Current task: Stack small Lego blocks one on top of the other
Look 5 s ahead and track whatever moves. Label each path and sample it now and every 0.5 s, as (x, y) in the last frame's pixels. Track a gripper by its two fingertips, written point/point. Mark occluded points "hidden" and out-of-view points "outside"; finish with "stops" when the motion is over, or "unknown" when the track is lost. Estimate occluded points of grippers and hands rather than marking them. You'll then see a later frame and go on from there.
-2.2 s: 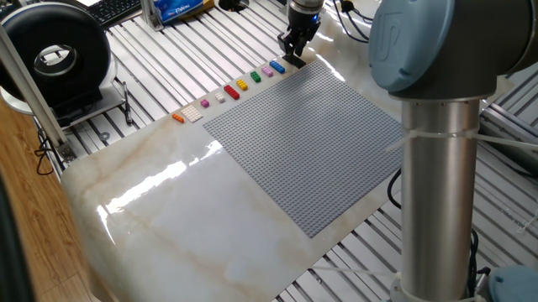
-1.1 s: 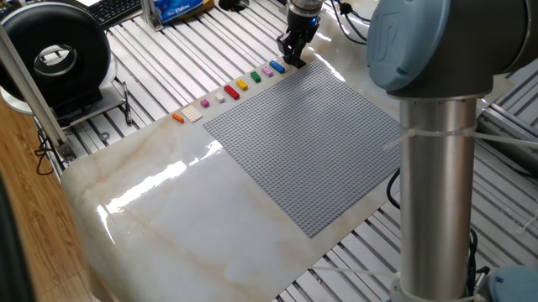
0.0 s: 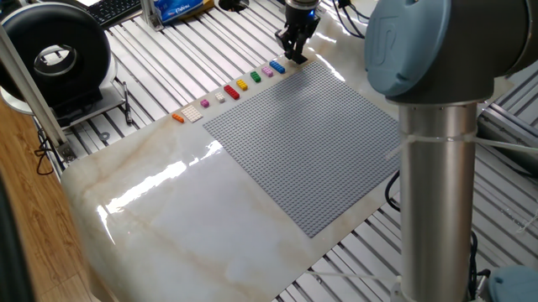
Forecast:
black Lego plate: (296, 56) (295, 58) (290, 65) (285, 74) (283, 84) (284, 89) stops
gripper: (288, 58)/(296, 54) (287, 60)/(294, 57) (283, 67)/(291, 64) (275, 75)/(283, 72) (276, 85)/(283, 81) (276, 89)/(283, 85) stops

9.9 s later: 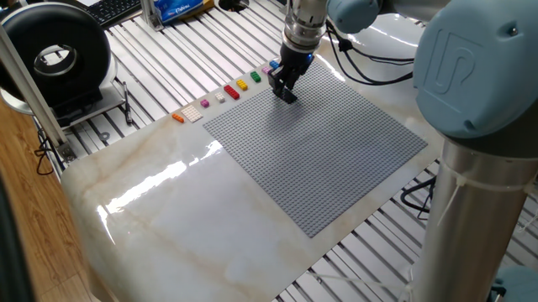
gripper: (276, 95)/(288, 88) (276, 95)/(288, 88) (276, 94)/(288, 88) (283, 88)/(285, 87) (289, 87)/(290, 87) (294, 92)/(294, 92) (296, 94)/(296, 93) (295, 94)/(295, 94) (285, 96)/(285, 96) (280, 98)/(280, 97) (280, 100)/(280, 99)

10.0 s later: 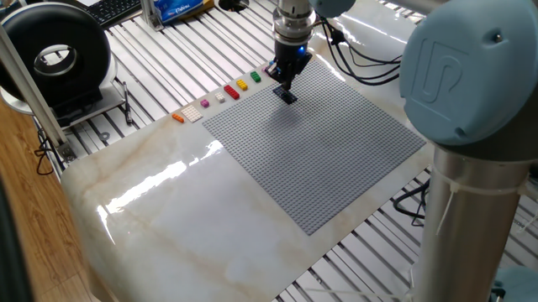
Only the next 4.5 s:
gripper: (285, 88)/(285, 88) (281, 88)/(281, 88) (278, 89)/(278, 89) (284, 83)/(284, 83) (280, 74)/(284, 72) (275, 65)/(284, 60) (272, 60)/(280, 56) (268, 60)/(276, 56) (266, 63)/(274, 59) (268, 65)/(276, 61)

